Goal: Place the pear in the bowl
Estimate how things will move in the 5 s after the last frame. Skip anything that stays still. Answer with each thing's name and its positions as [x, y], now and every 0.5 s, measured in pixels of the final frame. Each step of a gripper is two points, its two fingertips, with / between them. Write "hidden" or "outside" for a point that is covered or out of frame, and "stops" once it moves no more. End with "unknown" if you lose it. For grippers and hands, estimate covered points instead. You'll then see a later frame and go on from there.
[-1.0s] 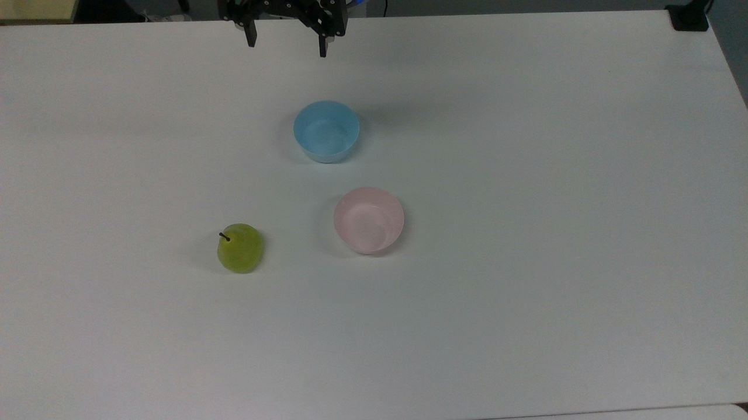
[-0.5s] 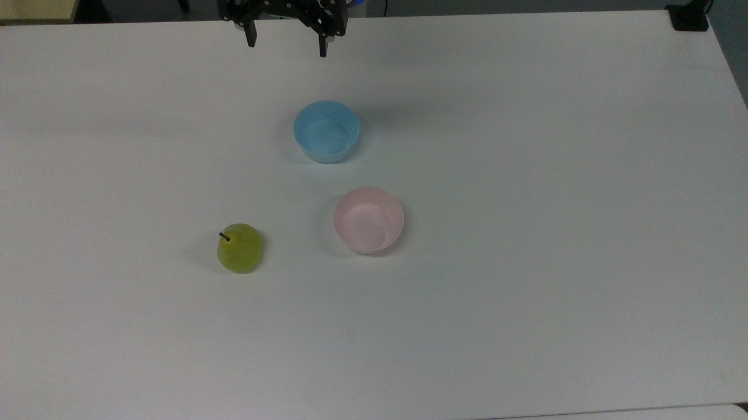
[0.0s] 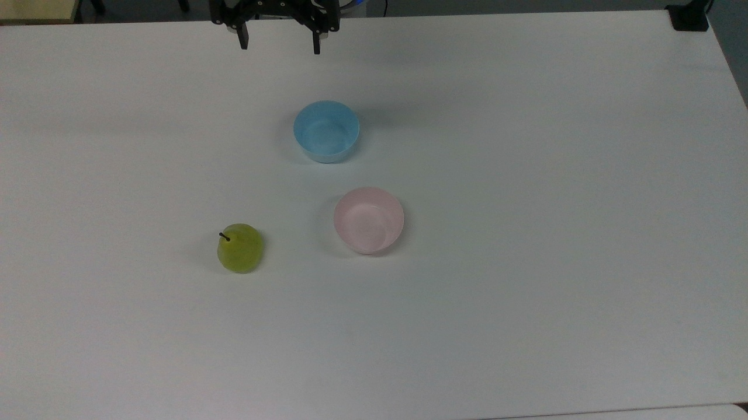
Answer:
green pear: [241, 249] [241, 249] [241, 249] [241, 249] [241, 249] [241, 249] [239, 250] [243, 227] [300, 210] [352, 208] [369, 221]
gripper: [247, 45]/[312, 49] [207, 70]/[272, 73] [191, 129]/[253, 133] [202, 191]/[260, 194] [206, 227]/[262, 230] [211, 247]/[261, 250] [217, 253]/[255, 254] [219, 231]/[257, 232] [278, 213]/[317, 212] [336, 210]/[374, 209] [351, 225]/[387, 223]

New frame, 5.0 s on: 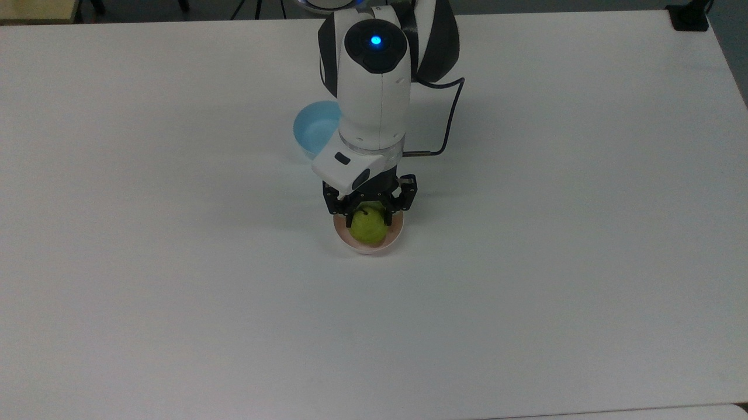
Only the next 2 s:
gripper: [352, 226]/[387, 224] [351, 231]/[392, 229] [340, 215]/[394, 213] [276, 107]/[338, 112] [247, 37]/[311, 43]

